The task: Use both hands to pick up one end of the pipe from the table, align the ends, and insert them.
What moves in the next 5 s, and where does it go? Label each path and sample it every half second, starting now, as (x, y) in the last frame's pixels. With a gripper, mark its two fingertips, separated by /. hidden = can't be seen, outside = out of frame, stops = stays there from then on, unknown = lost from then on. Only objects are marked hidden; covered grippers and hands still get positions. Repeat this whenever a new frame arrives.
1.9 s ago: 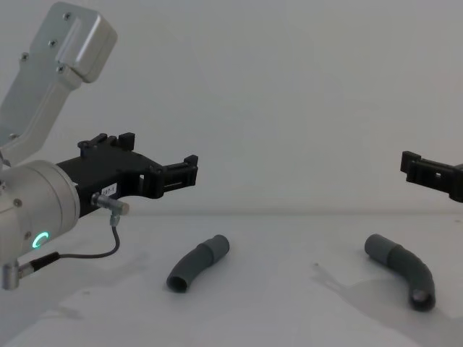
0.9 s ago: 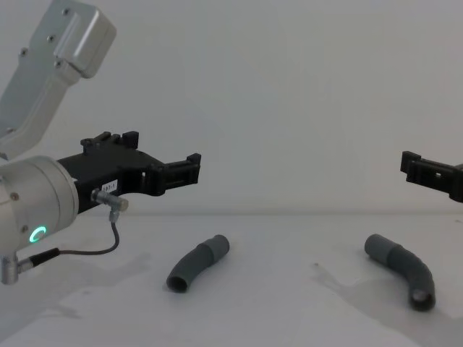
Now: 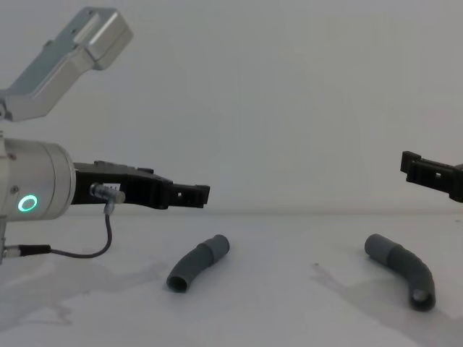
robot's left gripper: (151, 176)/(205, 194) (155, 217)/(208, 230) (165, 239)/(218, 250) (174, 240)/(226, 252) (177, 246)/(228, 259) (180, 248)/(230, 261) (184, 250)/(234, 263) (193, 252)/(228, 262) (201, 255)/(218, 259) stops
robot's right gripper: (405, 160)/outside (405, 160)/outside (405, 160)/outside (405, 160)/outside (405, 160)/outside (405, 160)/outside (405, 160)/outside (405, 160)/outside (405, 160)/outside (405, 160)/outside (388, 180)/(451, 164)

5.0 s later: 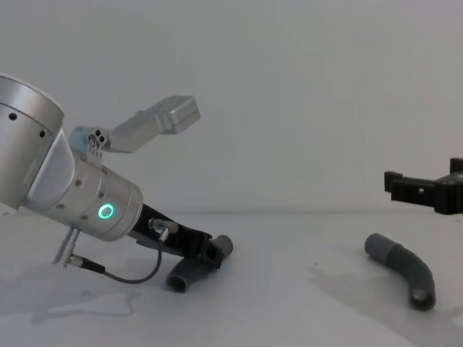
gray hose with white connector: (201, 261) (201, 261) (201, 261) (201, 261) (201, 261) (201, 261) (201, 261) (201, 261) (202, 260) (204, 256) (209, 223)
gray hose with open cuff: (406, 267) (406, 267) (406, 267) (406, 267) (406, 267) (406, 266) (405, 266) (404, 265) (400, 261) (400, 247) (397, 196)
robot's left gripper: (201, 254)/(218, 259) (201, 254)/(218, 259) (201, 254)/(218, 259) (201, 254)/(218, 259) (201, 254)/(218, 259) (201, 254)/(218, 259) (201, 254)/(218, 259) (201, 254)/(218, 259) (201, 254)/(218, 259) (204, 253)/(221, 258) (210, 219)/(227, 223)
robot's right gripper: (388, 180)/(451, 164) (384, 212)/(442, 194) (382, 226)/(436, 211) (372, 241)/(424, 227) (368, 256)/(418, 244) (367, 264)/(417, 252) (369, 269)/(417, 258) (380, 268)/(407, 262) (388, 268)/(402, 264) (386, 254)/(401, 250) (383, 195)/(398, 191)

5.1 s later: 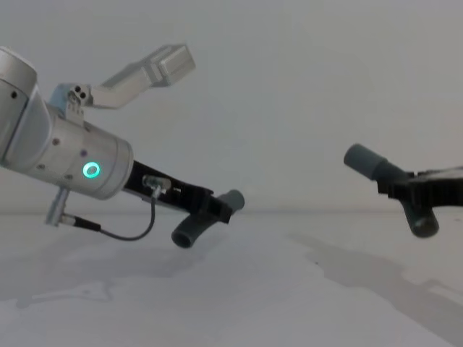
gray hose with white connector: (210, 215) (207, 181) (206, 167) (208, 164) (211, 162) (215, 159) (217, 156) (217, 157) (221, 155) (226, 162) (235, 166)
gray hose with open cuff: (396, 184) (390, 150) (388, 157) (394, 171) (397, 175) (393, 177) (389, 180) (391, 182) (396, 185) stops
robot's left gripper: (212, 209)/(228, 213) (211, 175)/(225, 181) (211, 158)/(222, 166) (216, 157)/(223, 169) (220, 155)/(224, 169) (224, 151)/(226, 165) (226, 149)/(228, 163) (226, 149)/(228, 163) (229, 147)/(231, 161) (235, 155)/(236, 169) (244, 158)/(245, 172)
robot's right gripper: (381, 181)/(396, 177) (372, 149)/(385, 142) (367, 156)/(376, 147) (375, 177)/(380, 165) (378, 182)/(381, 170) (374, 183)/(378, 172) (368, 184)/(372, 173) (371, 187)/(375, 177) (377, 190)/(382, 180) (381, 189)/(385, 179) (379, 187)/(382, 176)

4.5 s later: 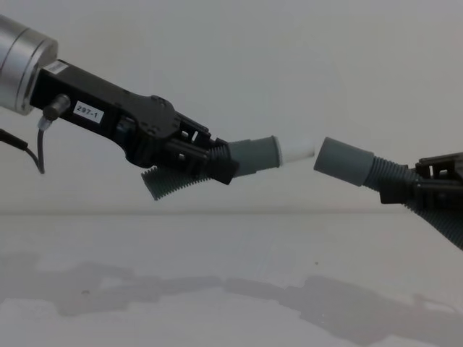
gray hose with white connector: (226, 162) (235, 166) (244, 169) (229, 179) (214, 181) (209, 185) (206, 198) (206, 208) (208, 215) stops
gray hose with open cuff: (400, 184) (399, 185) (398, 187) (399, 187) (398, 199) (401, 218) (404, 221) (406, 227) (402, 232) (399, 232) (396, 232)
robot's left gripper: (235, 155)/(236, 169) (244, 158)/(245, 172) (256, 163)/(255, 177) (235, 175)/(232, 190) (220, 174)/(217, 189) (216, 177)/(213, 193) (215, 191)/(210, 208) (214, 202)/(208, 220) (216, 208)/(210, 227) (217, 211)/(211, 229) (217, 211)/(210, 230)
robot's right gripper: (381, 189)/(385, 179) (379, 187)/(382, 176) (376, 186)/(378, 174) (376, 186)/(378, 174) (376, 198)/(377, 184) (382, 232)/(379, 213) (387, 232)/(384, 212) (390, 239)/(386, 219) (386, 245)/(382, 225) (382, 245)/(378, 225) (380, 245)/(376, 224)

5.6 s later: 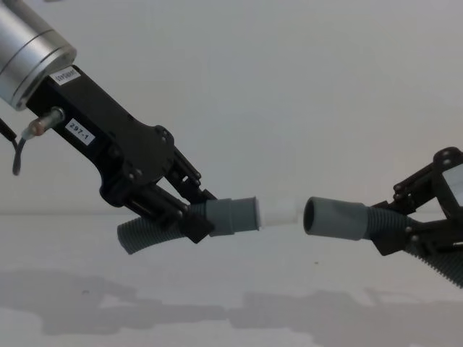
gray hose with white connector: (208, 219) (208, 220) (207, 220) (206, 220) (208, 213) (206, 209) (204, 204) (207, 197) (208, 196) (208, 197) (211, 200)
robot's left gripper: (217, 213)/(209, 231) (217, 213)/(210, 231) (216, 215)/(209, 233) (216, 213)/(208, 231) (218, 206)/(210, 225) (219, 203)/(211, 222) (214, 199)/(207, 218) (217, 190)/(211, 209) (218, 189)/(212, 208) (218, 190)/(212, 209) (220, 193)/(214, 212)
robot's right gripper: (375, 243)/(370, 223) (369, 241)/(365, 221) (366, 237)/(362, 217) (364, 243)/(359, 223) (366, 248)/(361, 227) (367, 245)/(363, 225) (368, 242)/(364, 222) (370, 241)/(366, 221) (372, 241)/(368, 222) (371, 239)/(368, 221) (368, 237)/(365, 219)

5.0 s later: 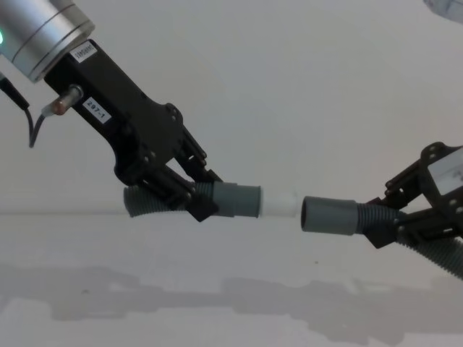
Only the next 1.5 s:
gray hose with white connector: (211, 200) (214, 203) (218, 205) (220, 206)
robot's left gripper: (220, 193)/(214, 212) (223, 196)/(217, 215) (226, 198)/(220, 217) (229, 199)/(223, 217)
robot's right gripper: (368, 237)/(365, 219) (364, 235)/(361, 217) (359, 234)/(356, 216) (355, 234)/(353, 216)

